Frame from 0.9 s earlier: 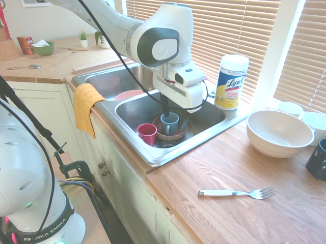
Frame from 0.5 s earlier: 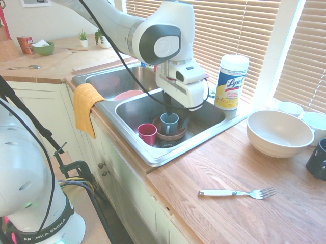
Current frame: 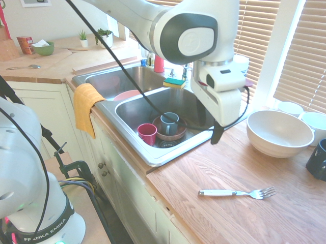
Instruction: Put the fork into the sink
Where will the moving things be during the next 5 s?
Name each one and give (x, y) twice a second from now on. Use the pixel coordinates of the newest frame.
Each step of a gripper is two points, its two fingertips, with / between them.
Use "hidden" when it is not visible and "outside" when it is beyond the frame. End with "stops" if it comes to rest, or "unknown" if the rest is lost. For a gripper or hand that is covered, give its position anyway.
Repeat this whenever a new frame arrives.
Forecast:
white-handled fork: (237, 193) (237, 193) (237, 193) (237, 193) (237, 192) (236, 189) (238, 134) (204, 99) (180, 103) (178, 126) (177, 135)
gripper: (218, 147)/(206, 129) (222, 187)/(211, 163) (222, 202)/(211, 177) (223, 207)/(212, 181) (218, 205)/(211, 189) (215, 198)/(213, 193) (229, 162)/(229, 161) (187, 100)/(187, 100) (165, 109)/(165, 109) (168, 132)/(167, 132) (167, 139)/(167, 139)

